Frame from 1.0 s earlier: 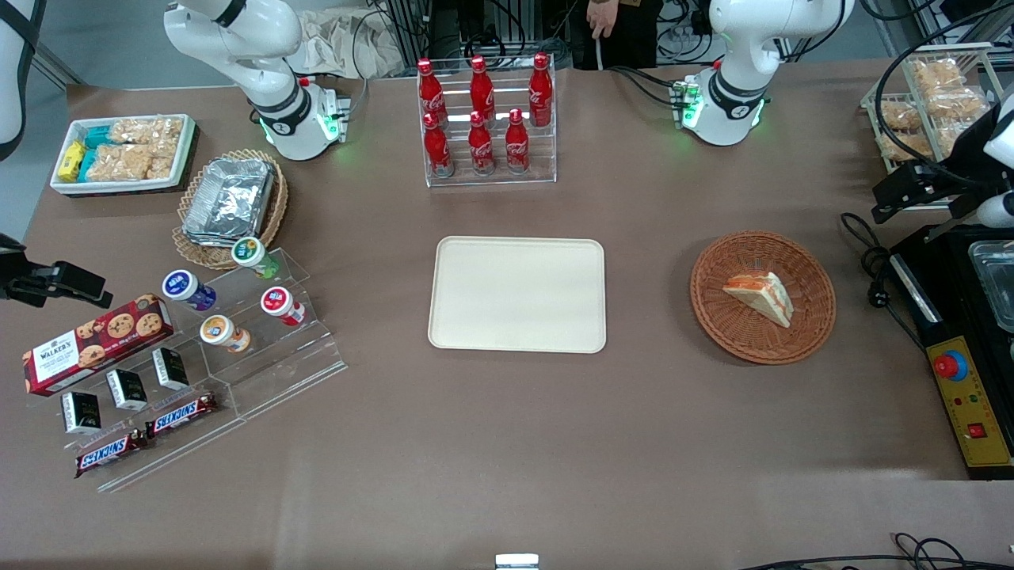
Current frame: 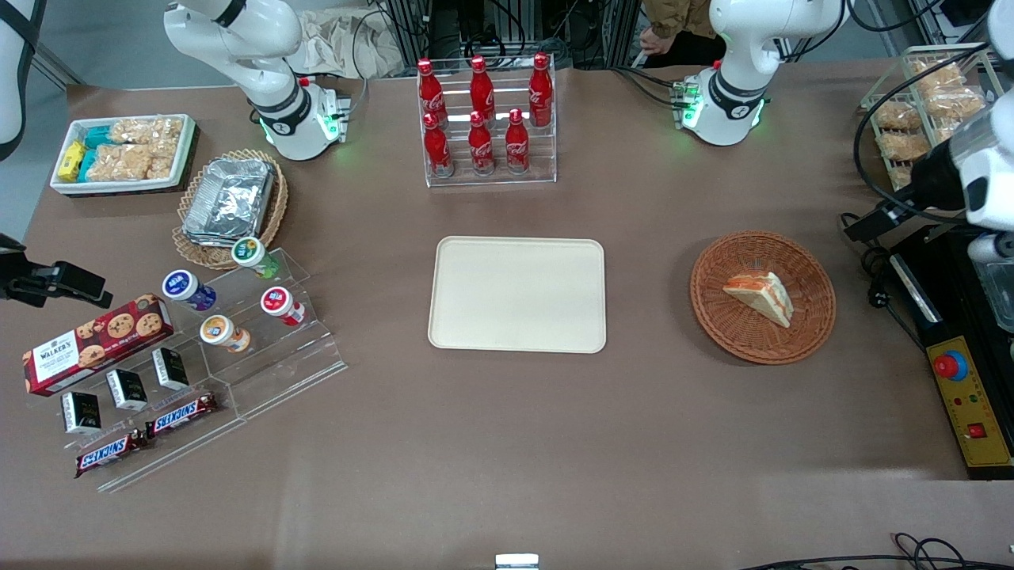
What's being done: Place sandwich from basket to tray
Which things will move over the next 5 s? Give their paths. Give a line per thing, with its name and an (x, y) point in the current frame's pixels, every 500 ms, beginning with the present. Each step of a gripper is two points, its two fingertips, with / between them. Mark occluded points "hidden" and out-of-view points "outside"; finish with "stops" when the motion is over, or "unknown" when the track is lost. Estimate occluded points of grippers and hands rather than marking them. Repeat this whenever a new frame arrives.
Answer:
wrapped triangular sandwich: (762, 296) (762, 296) (762, 296) (763, 296) (766, 296) (769, 296) (773, 276) (777, 248) (700, 254) (618, 283) (589, 299)
gripper: (850, 238)/(895, 204) (805, 268)/(830, 230) (785, 295)/(799, 257) (766, 311)/(774, 275) (756, 308)/(761, 286) (758, 302)/(763, 289) (793, 263)/(799, 255) (784, 231)/(795, 225) (690, 222)/(703, 221) (611, 256)/(622, 257) (586, 281)/(595, 281)

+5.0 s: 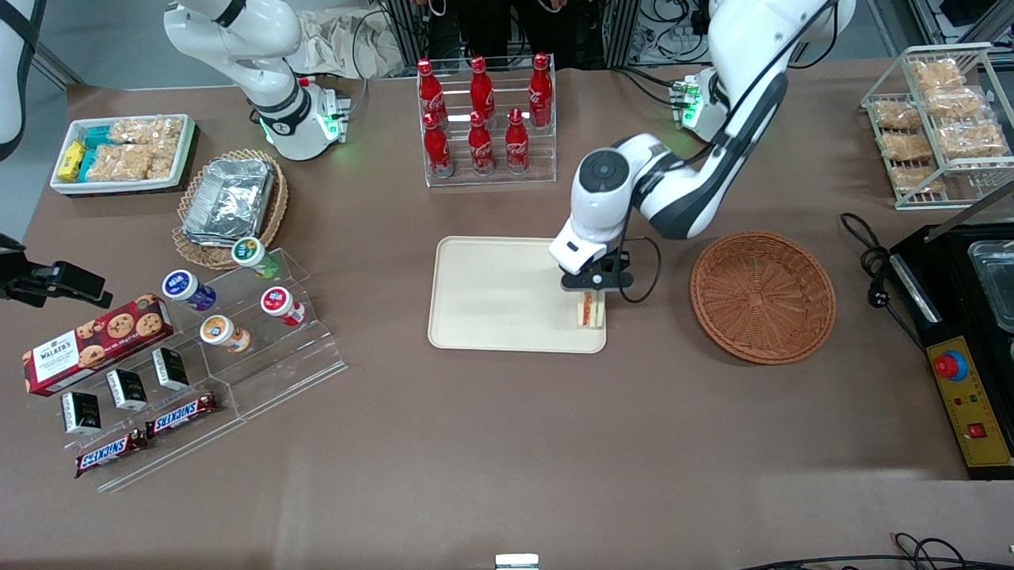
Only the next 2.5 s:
gripper: (586, 280)/(595, 280) (580, 288)/(590, 288) (566, 288)/(602, 288) (565, 291)/(610, 284) (648, 280)/(699, 253) (765, 240)/(827, 218)

